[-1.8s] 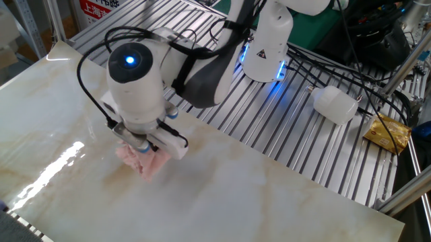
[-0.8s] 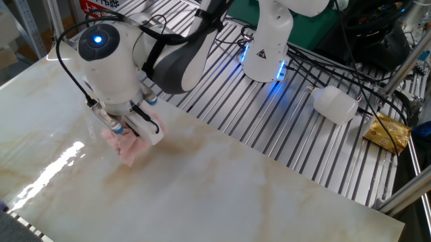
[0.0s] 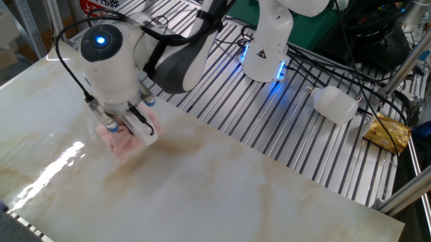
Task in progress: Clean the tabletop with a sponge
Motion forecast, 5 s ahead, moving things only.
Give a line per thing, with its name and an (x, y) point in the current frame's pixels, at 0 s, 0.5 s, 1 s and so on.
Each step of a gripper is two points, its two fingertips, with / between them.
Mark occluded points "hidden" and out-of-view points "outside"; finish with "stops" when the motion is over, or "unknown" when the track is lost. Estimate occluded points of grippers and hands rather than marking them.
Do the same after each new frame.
pink cloth: (128, 133) (109, 123) (94, 116) (102, 126) (110, 137) (123, 139) (136, 141) (123, 136) (110, 132) (119, 139) (134, 136)
gripper: (126, 128)/(127, 129) (112, 120)/(113, 121) (95, 114)/(96, 115) (94, 123)/(95, 124) (110, 138)/(111, 139) (127, 146)/(128, 147) (137, 142)/(138, 143) (128, 134)/(128, 134) (114, 131)/(115, 132) (119, 139)/(120, 140) (136, 140)/(137, 141)

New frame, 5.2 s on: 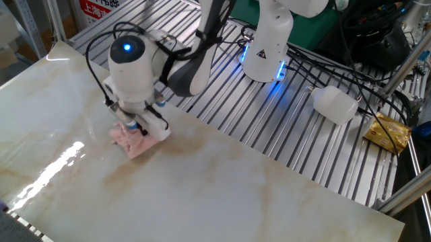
pink cloth: (139, 132) (124, 124) (119, 127) (121, 136) (123, 145) (136, 145) (146, 141) (154, 138) (135, 138) (116, 138) (110, 138)
gripper: (141, 132)/(142, 133) (130, 124)/(131, 124) (110, 125)/(111, 126) (112, 136)/(113, 137) (127, 145)/(128, 146) (142, 145)/(143, 146) (151, 142)/(152, 143) (157, 139)/(158, 140) (141, 140)/(142, 141) (120, 139)/(121, 140) (112, 136)/(113, 137)

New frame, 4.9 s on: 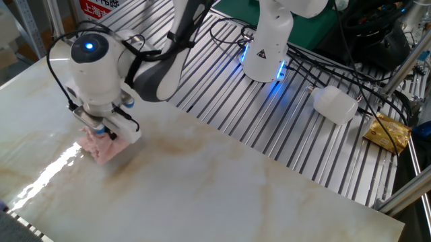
pink cloth: (108, 137) (116, 141) (136, 145) (144, 145) (150, 149) (160, 153) (172, 158) (184, 162) (196, 167) (200, 170) (201, 173)
gripper: (111, 136)/(112, 137) (122, 139)/(123, 140) (143, 143)/(144, 144) (147, 142)/(148, 143) (153, 147)/(154, 148) (169, 157)/(170, 158) (191, 166)/(192, 166) (198, 167)/(199, 168) stops

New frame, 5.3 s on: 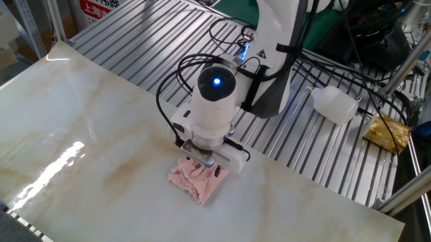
gripper: (201, 167)/(202, 168) (190, 159)/(215, 174) (182, 159)/(209, 175) (180, 150)/(207, 167) (179, 130)/(208, 147) (187, 108)/(216, 126) (190, 105)/(218, 123) (190, 105)/(218, 123) (190, 105)/(218, 123) (190, 105)/(218, 123) (203, 113)/(203, 113)

